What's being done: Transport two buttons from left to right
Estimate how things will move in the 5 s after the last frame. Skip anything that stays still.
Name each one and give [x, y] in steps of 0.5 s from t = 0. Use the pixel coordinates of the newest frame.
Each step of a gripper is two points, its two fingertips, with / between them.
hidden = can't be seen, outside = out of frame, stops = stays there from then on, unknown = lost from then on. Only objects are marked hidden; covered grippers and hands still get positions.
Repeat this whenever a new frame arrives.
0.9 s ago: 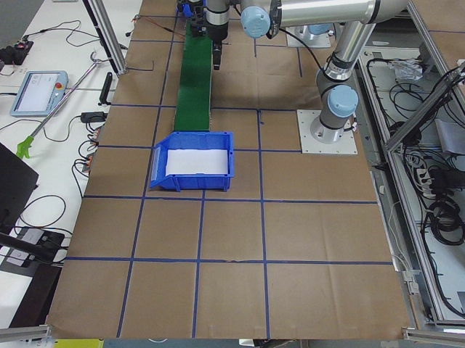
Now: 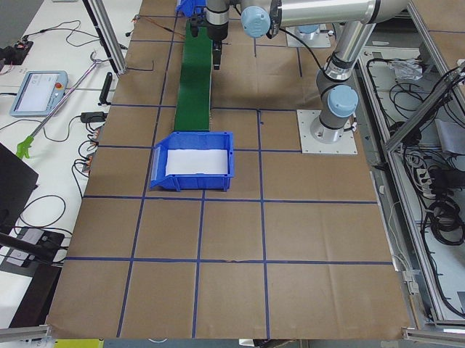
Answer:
robot's right gripper: outside outside outside [197, 2]/outside outside outside outside [209, 2]/outside outside outside outside

